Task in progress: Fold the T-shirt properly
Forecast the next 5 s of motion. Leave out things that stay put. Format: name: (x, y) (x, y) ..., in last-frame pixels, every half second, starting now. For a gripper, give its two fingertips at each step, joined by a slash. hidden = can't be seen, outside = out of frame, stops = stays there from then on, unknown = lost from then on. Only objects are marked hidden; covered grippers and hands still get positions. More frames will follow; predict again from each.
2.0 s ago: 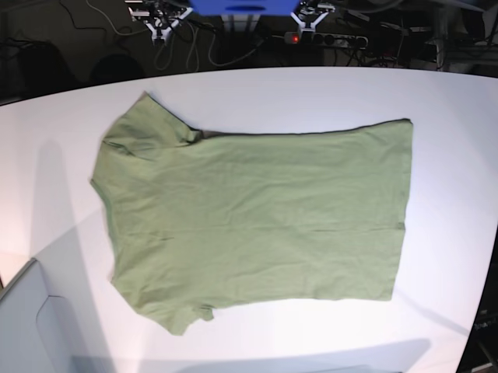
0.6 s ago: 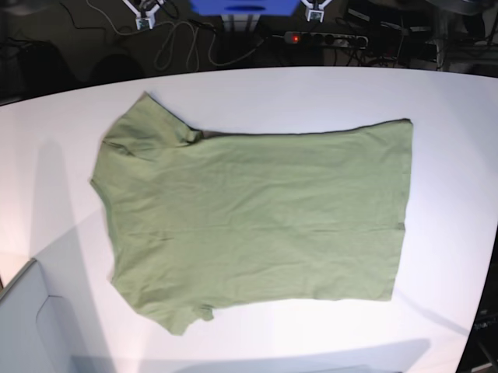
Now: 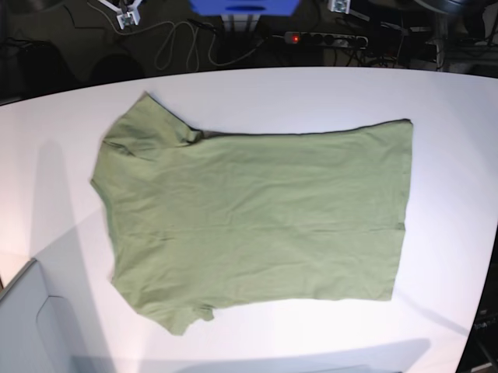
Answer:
green T-shirt: (247, 216) (247, 216) (247, 216) (247, 216) (247, 216) (248, 216) (252, 213) (254, 211) (251, 201) (249, 197) (246, 194)
robot's left gripper: outside (365, 34)/(365, 34) (407, 76)/(390, 76) (427, 100)/(404, 105) (436, 118)/(416, 126) (427, 116)/(416, 120) (422, 116)/(421, 116) (422, 113)/(421, 114) (422, 110)/(421, 111) (422, 103)/(420, 103) (420, 95)/(419, 96)
robot's right gripper: (135, 5)/(134, 5) (132, 40)/(131, 40) (142, 68)/(141, 68) (155, 78)/(135, 88) (154, 82)/(134, 92) (153, 83)/(133, 93) (165, 99)/(138, 109) (164, 100)/(139, 109) (144, 98)/(143, 99) (109, 102)/(108, 102) (115, 106)/(114, 106)

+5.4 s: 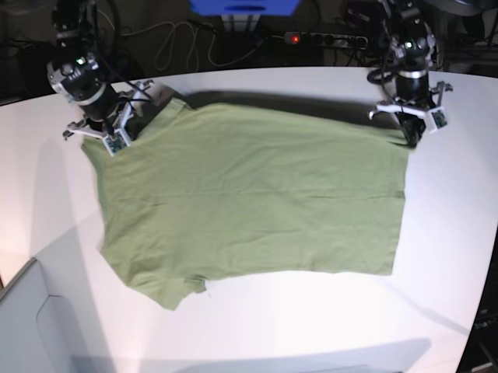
green T-shirt: (244, 191) (247, 205) (247, 209) (247, 210) (248, 211) (249, 214) (250, 218) (250, 218) (250, 218) (253, 217) (255, 216)
robot's left gripper: (426, 131)/(425, 131) (426, 149)/(425, 150) (419, 171)/(417, 171) (424, 177)/(423, 178) (430, 172)/(429, 172) (432, 182)/(431, 182) (434, 201)/(433, 202) (436, 191)/(423, 197) (440, 174)/(419, 184) (434, 166)/(417, 175) (427, 168)/(426, 169)
robot's right gripper: (124, 143)/(123, 144) (117, 178)/(116, 178) (141, 196)/(139, 197) (137, 202)/(136, 203) (137, 206)/(135, 207) (137, 206)/(135, 207) (129, 208)/(128, 209) (131, 206)/(127, 208) (127, 195)/(106, 203) (106, 182)/(85, 189) (109, 154)/(88, 160)

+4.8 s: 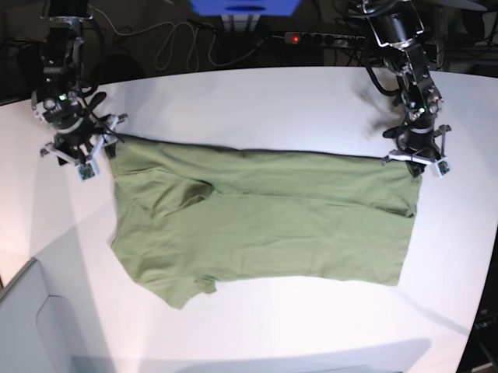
green T-shirt: (255, 216) (255, 216) (250, 204) (234, 167) (232, 155) stops
robot's left gripper: (427, 168)/(426, 169) (427, 168)/(426, 169) (420, 154)/(419, 155) (410, 101)/(409, 102) (412, 90)/(410, 90) (424, 95)/(412, 99) (443, 148)/(423, 156) (441, 190)/(423, 199) (426, 210)/(410, 219) (409, 211)/(392, 217) (402, 213)/(400, 214)
robot's right gripper: (105, 163)/(84, 169) (117, 145)/(97, 153) (102, 145)/(101, 146) (67, 117)/(66, 117) (67, 111)/(66, 111) (69, 120)/(44, 130) (93, 195)/(67, 208) (160, 264)/(138, 273) (160, 269)/(138, 275) (159, 263)/(136, 268) (159, 263)/(137, 268)

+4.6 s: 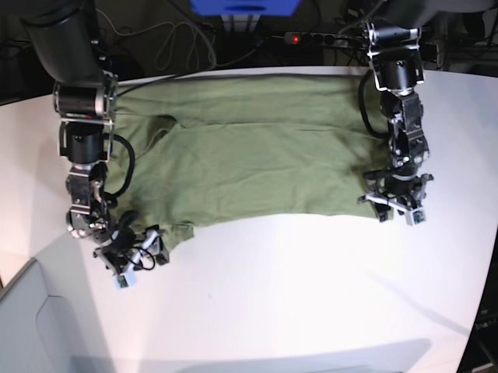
green T-shirt: (233, 153) (233, 153) (232, 153) (229, 155) (227, 157) (226, 146) (227, 139) stops
robot's left gripper: (410, 211)/(393, 217) (401, 213)/(400, 214) (401, 210)/(399, 211) (400, 210)/(399, 210) (409, 221)/(408, 221) (404, 191)/(402, 192) (406, 183)/(405, 184) (406, 183)/(405, 184) (407, 175)/(406, 175) (414, 163)/(392, 168) (420, 179)/(398, 185)
robot's right gripper: (159, 263)/(136, 268) (159, 262)/(137, 267) (160, 248)/(138, 257) (148, 251)/(148, 252) (130, 252)/(129, 252) (123, 215)/(122, 216) (124, 193)/(123, 193) (123, 180)/(122, 180) (123, 178)/(122, 179) (128, 178)/(116, 182) (131, 180)/(113, 186)

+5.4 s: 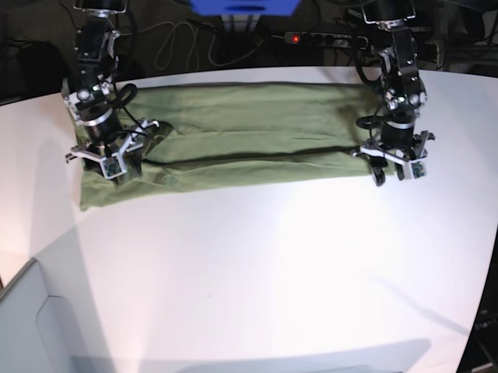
robot's left gripper: (411, 177)/(392, 183) (403, 179)/(401, 180) (409, 184)/(408, 184) (409, 184)/(408, 184) (409, 183)/(408, 183) (415, 201)/(413, 202) (413, 197)/(411, 198) (406, 167)/(405, 167) (405, 154)/(404, 155) (402, 146)/(401, 146) (402, 153)/(401, 154)
robot's right gripper: (130, 180)/(112, 186) (130, 183)/(111, 189) (129, 193)/(100, 201) (130, 187)/(114, 193) (124, 185)/(123, 185) (115, 210)/(113, 210) (102, 192)/(101, 193) (105, 174)/(104, 174) (100, 166)/(99, 166) (103, 161)/(102, 161) (107, 147)/(106, 147)

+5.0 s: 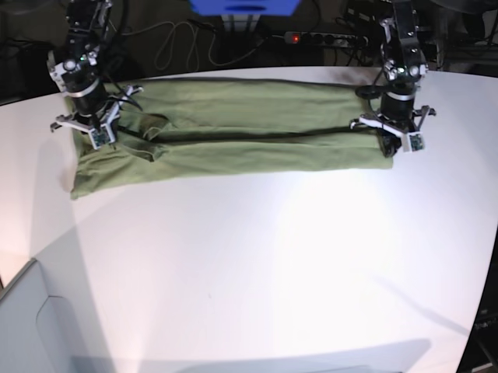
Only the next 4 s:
green T-shirt: (226, 129) (226, 129) (226, 129) (227, 129) (228, 130) (225, 133) (215, 137) (203, 137) (192, 137)
robot's left gripper: (402, 153)/(401, 154) (401, 150)/(399, 150) (429, 148)/(404, 154) (421, 134)/(397, 140) (413, 123)/(390, 130) (401, 128)/(398, 128) (313, 161)/(309, 161) (234, 156)/(231, 155) (223, 153)/(216, 150)
robot's right gripper: (107, 147)/(106, 147) (115, 138)/(95, 146) (108, 163)/(74, 174) (117, 151)/(85, 160) (117, 153)/(85, 162) (118, 153)/(86, 162) (128, 155)/(96, 166) (128, 155)/(96, 166) (121, 160)/(89, 171)

